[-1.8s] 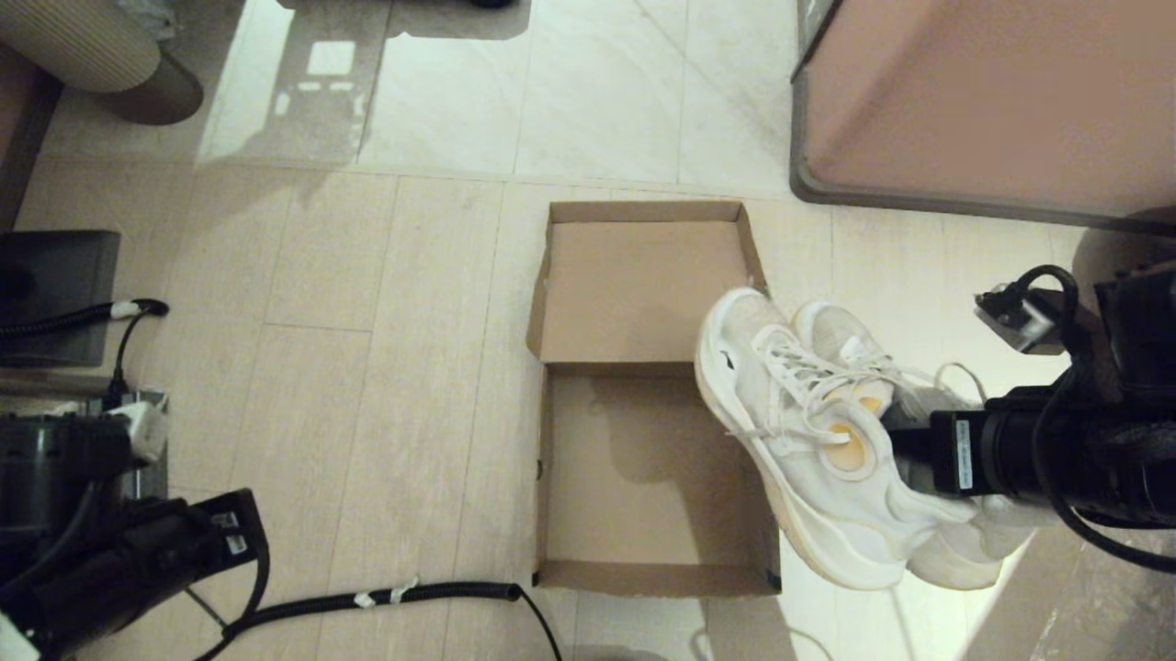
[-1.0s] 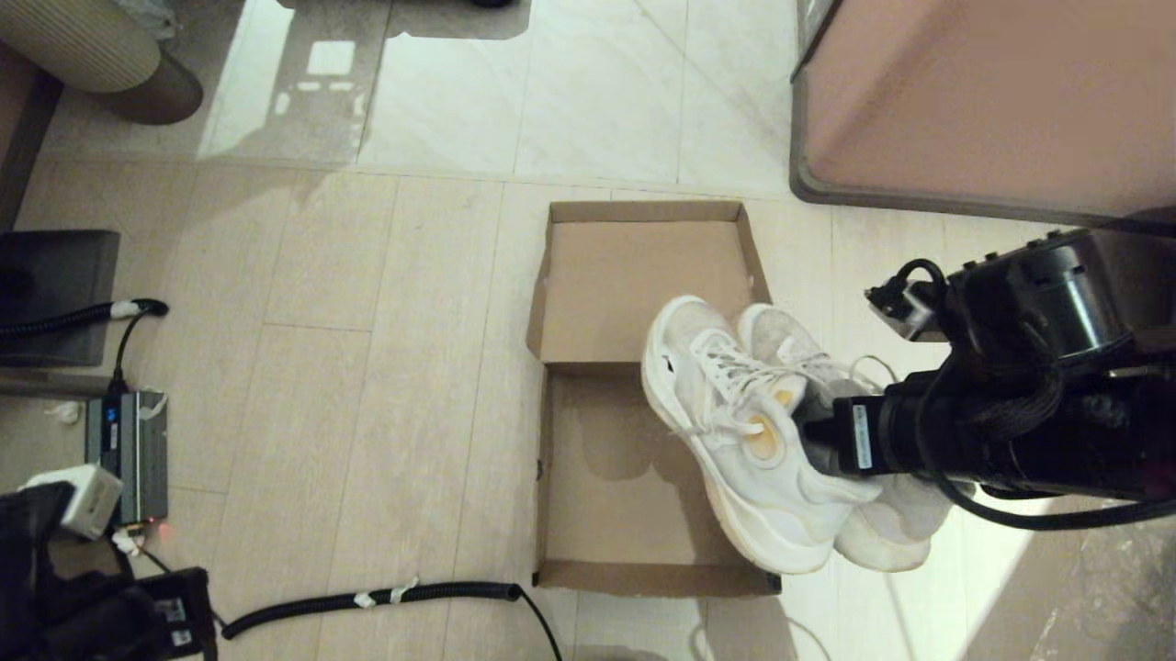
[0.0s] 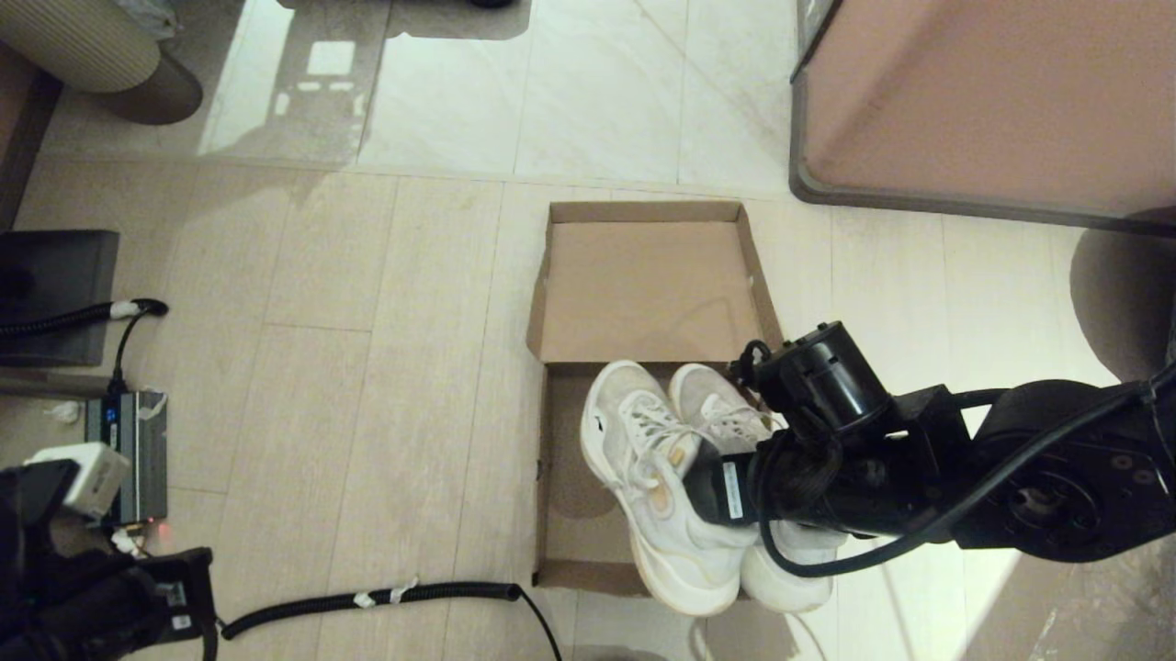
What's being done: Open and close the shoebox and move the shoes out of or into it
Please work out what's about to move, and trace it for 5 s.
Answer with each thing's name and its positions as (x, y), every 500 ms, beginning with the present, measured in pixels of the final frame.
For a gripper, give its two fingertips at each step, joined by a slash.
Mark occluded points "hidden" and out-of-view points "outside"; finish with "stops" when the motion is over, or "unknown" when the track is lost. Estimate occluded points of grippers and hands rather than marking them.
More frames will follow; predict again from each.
white sneaker: (663, 488) (665, 488) (659, 474) (647, 467) (633, 462) (619, 457) (612, 452) stops
white sneaker: (752, 487) (750, 483) (745, 470) (731, 465) (712, 464) (694, 462) (682, 455) (678, 450) stops
brown cardboard shoebox: (652, 398) (652, 398) (654, 396) (649, 387) (641, 377) (634, 367) stops
robot's left gripper: (190, 558)/(194, 557) (198, 545)/(202, 544) (204, 543)/(208, 542) (208, 550)/(212, 550) (211, 546)/(215, 546) (211, 547)/(215, 547) (207, 549)/(211, 548) (203, 550)/(207, 549) (199, 547)/(203, 546) (190, 540)/(195, 540) (174, 549)/(179, 549)
robot's right gripper: (711, 479)/(728, 477) (709, 482)/(726, 479) (701, 464)/(717, 462) (688, 452)/(704, 451) (667, 453)/(682, 452) (654, 461)/(667, 460) (645, 462)/(658, 461) (637, 461)/(665, 460) (635, 458)/(690, 457) (661, 459)/(733, 456) (755, 466)/(781, 465)

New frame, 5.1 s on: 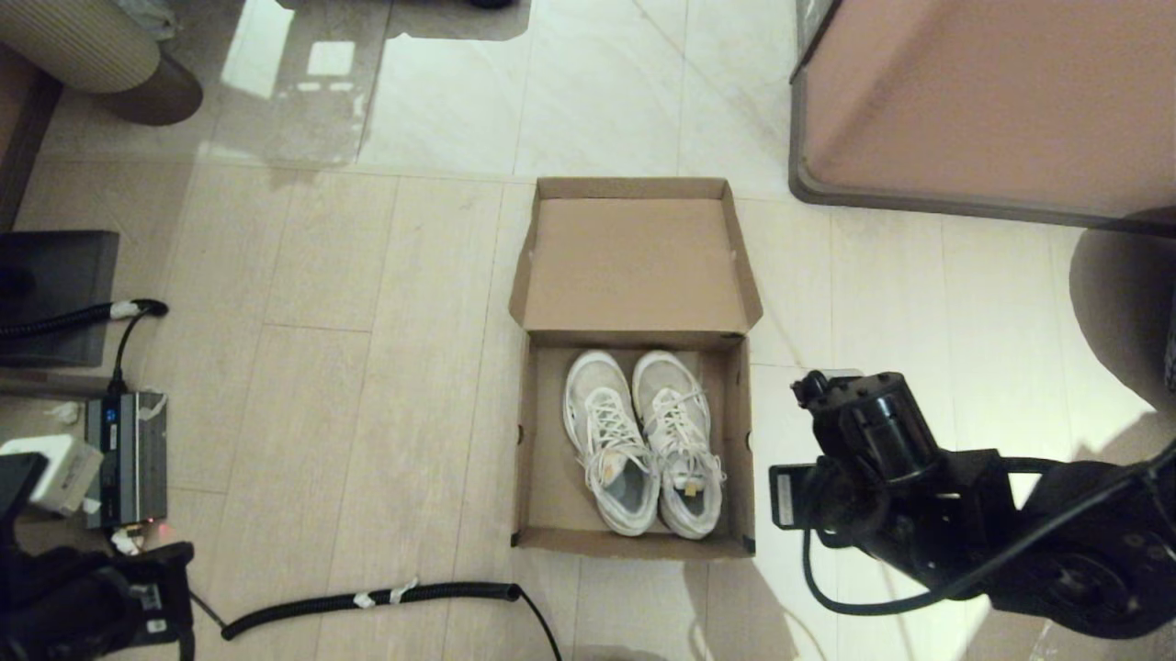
robot's left gripper: (172, 553)/(176, 552) (167, 567)/(171, 566) (194, 575)/(199, 575) (270, 526)/(273, 526) (312, 487)/(315, 487) (312, 465)/(315, 464) (346, 468)/(349, 468) (282, 509)/(286, 508) (247, 519)/(251, 518) (254, 462)/(257, 462) (331, 487)/(334, 487)
robot's right gripper: (783, 471)/(793, 471) (885, 467)/(889, 467) (943, 448)/(947, 449) (942, 464)/(945, 465) (924, 436)/(927, 437) (913, 438)/(917, 438) (897, 398)/(901, 398) (965, 397)/(969, 397) (1096, 442)/(1101, 443) (1070, 434)/(1075, 434) (930, 399)/(933, 399)

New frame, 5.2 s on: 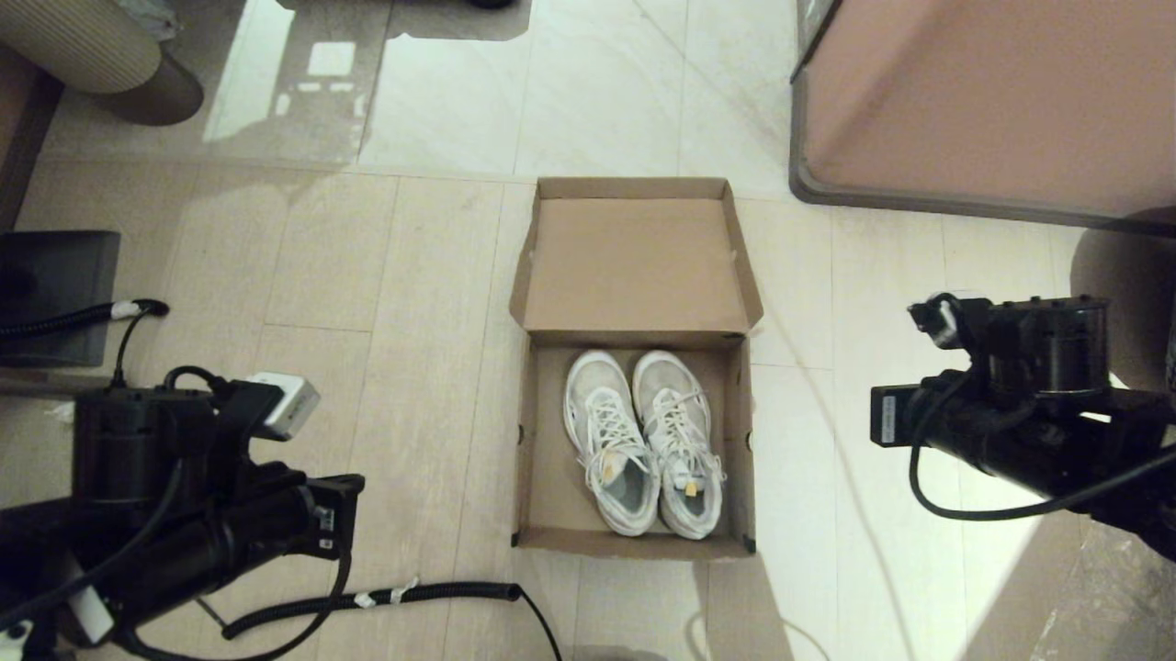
white sneaker: (610, 442) (610, 442) (610, 442) (610, 442) (610, 442) (610, 442) (610, 442) (610, 442) (609, 443) (609, 455) (610, 473)
white sneaker: (676, 444) (676, 444) (676, 444) (676, 444) (676, 444) (676, 444) (676, 444) (676, 444) (676, 445) (676, 457) (677, 477)
brown cardboard shoebox: (634, 367) (634, 367) (634, 367) (634, 367) (634, 367) (634, 367) (634, 367) (634, 367) (634, 369) (634, 382) (635, 401)
robot's left gripper: (348, 485)/(351, 486) (356, 465)/(359, 466) (402, 348)/(405, 348) (418, 338)/(420, 338) (457, 324)/(459, 323) (494, 337)/(496, 336) (505, 329)/(507, 328) (511, 327)/(513, 326) (512, 346)/(514, 345) (526, 359)/(528, 358) (520, 386)/(522, 386)
robot's right gripper: (872, 389)/(876, 389) (761, 397)/(764, 397) (807, 316)/(809, 317) (828, 300)/(829, 301) (789, 297)/(790, 299) (774, 292)/(775, 294) (743, 311)/(744, 313) (742, 321)/(743, 323) (741, 332)/(742, 333) (737, 352)/(738, 353) (743, 368)/(744, 370)

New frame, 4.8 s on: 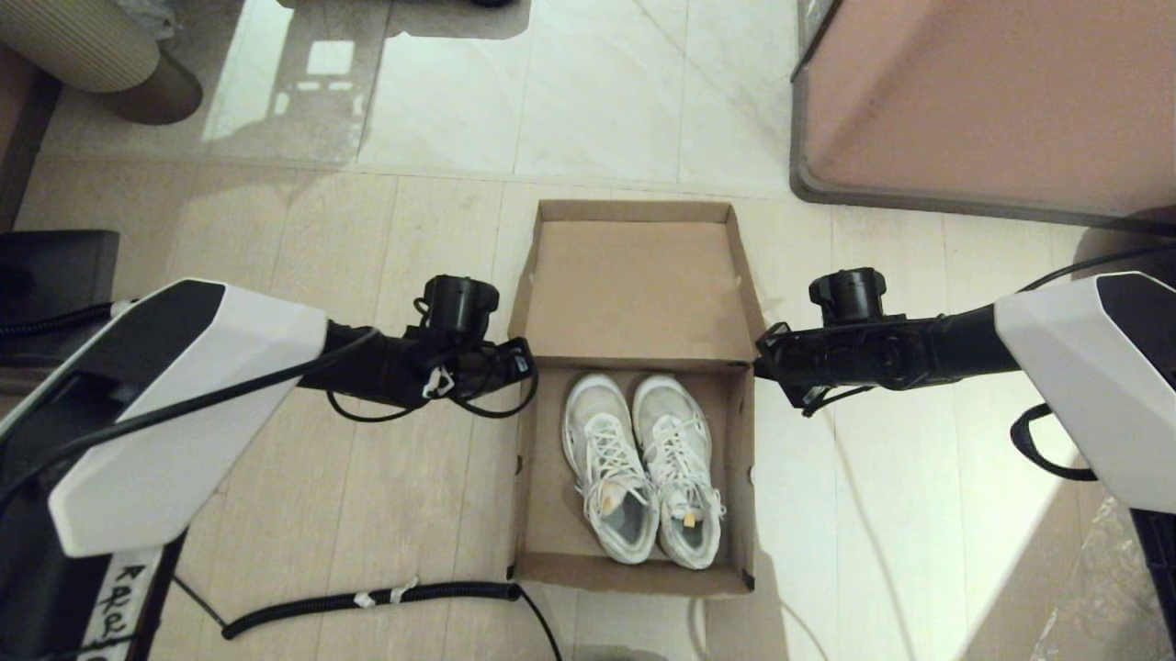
brown cardboard shoebox: (634, 397) (637, 407) (638, 408) (638, 408) (638, 408) (638, 408) (636, 406) (634, 391) (631, 378) (629, 364) (632, 362)
robot's left gripper: (523, 375)/(525, 374) (513, 390)/(515, 390) (512, 393)/(514, 392) (523, 397)/(525, 396) (529, 400)/(531, 399) (533, 405)/(535, 405) (543, 413)/(545, 412) (550, 424)/(552, 423) (560, 434)/(562, 434) (564, 443)/(566, 442) (569, 447)/(571, 447)
robot's right gripper: (739, 364)/(740, 365) (753, 379)/(754, 381) (782, 354)/(783, 355) (761, 328)/(762, 330) (750, 330)/(751, 332) (744, 330)/(744, 332) (735, 323)/(735, 325) (736, 306)/(735, 308) (737, 306)/(736, 308) (734, 298)/(734, 300) (730, 285)/(729, 287)

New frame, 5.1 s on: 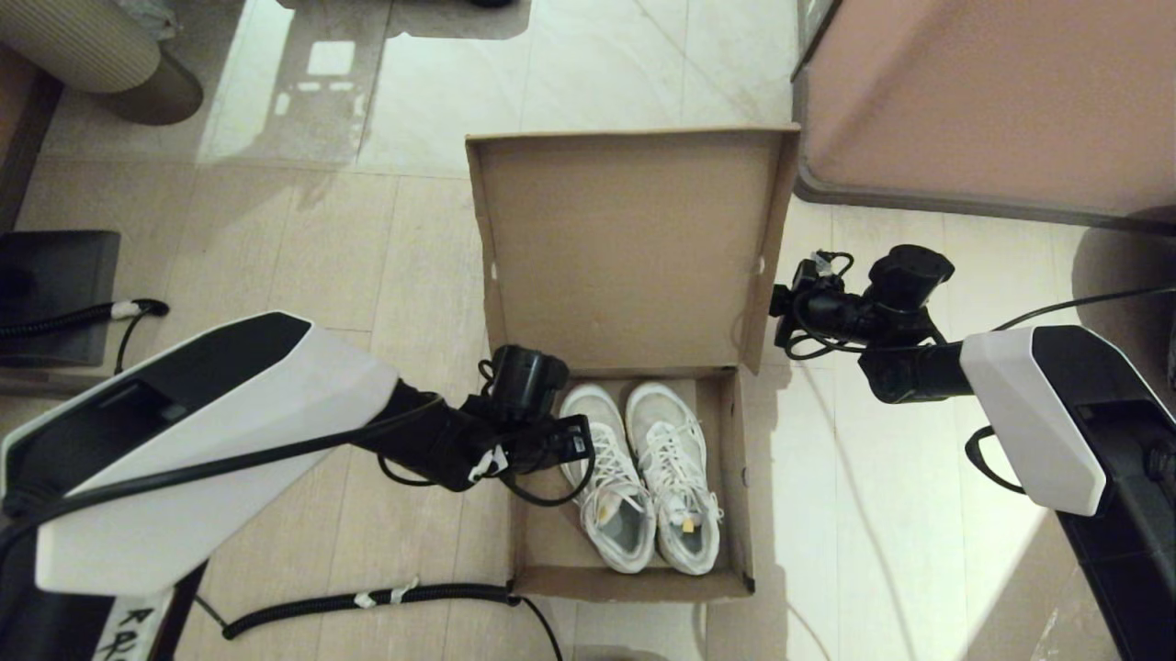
brown cardboard shoebox: (632, 362) (634, 363) (636, 369) (638, 373) (638, 380) (641, 406) (643, 443) (645, 476) (636, 485) stops
robot's left gripper: (569, 447)/(572, 447) (570, 446)/(573, 445) (551, 440)/(554, 440) (502, 392)/(505, 392) (479, 135)/(483, 134) (541, 147)/(544, 146) (560, 198)/(563, 198) (550, 294)/(553, 294) (535, 463)/(538, 465) (600, 566)/(604, 569) outside
robot's right gripper: (730, 283)/(730, 286) (743, 244)/(742, 246) (767, 208)/(765, 211) (768, 201)/(767, 204) (764, 210)/(763, 213) (777, 243)/(776, 246) (794, 287)/(793, 290) (816, 304)/(815, 308) (894, 283)/(891, 287) (984, 365)/(982, 368) (961, 508)/(961, 509)

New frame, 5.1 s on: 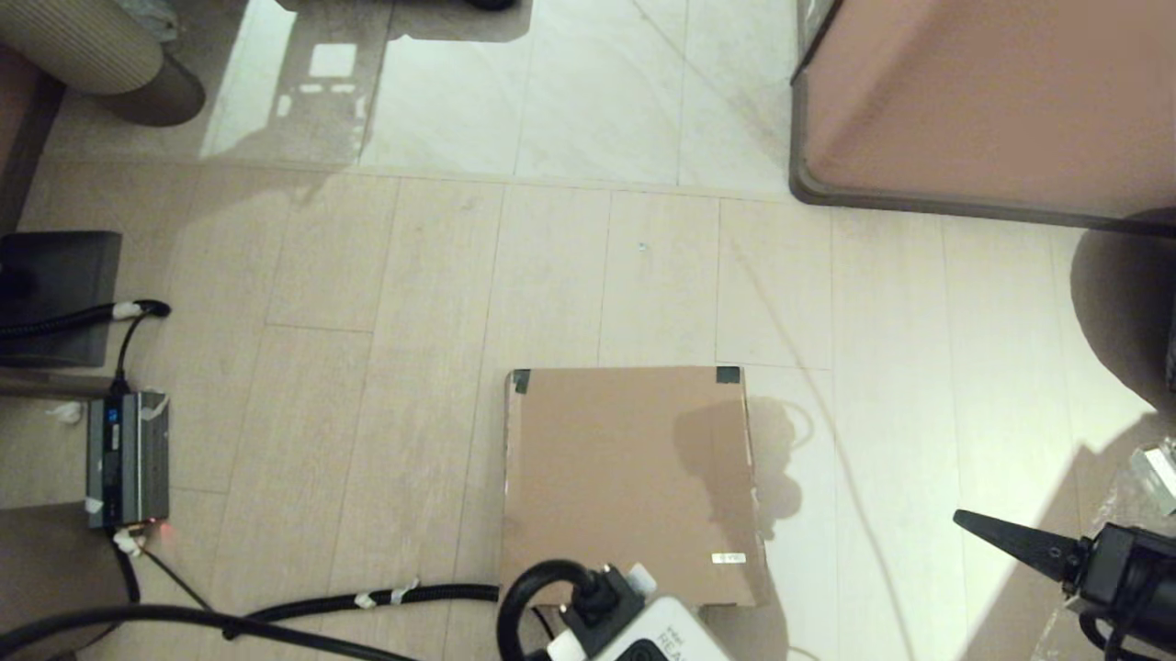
robot's left gripper: outside (533, 614)/(537, 617) (228, 530)/(233, 530) outside outside outside outside outside outside stops
robot's right gripper: (960, 516)/(960, 517) (998, 556)/(1001, 556) outside outside outside outside outside outside outside stops

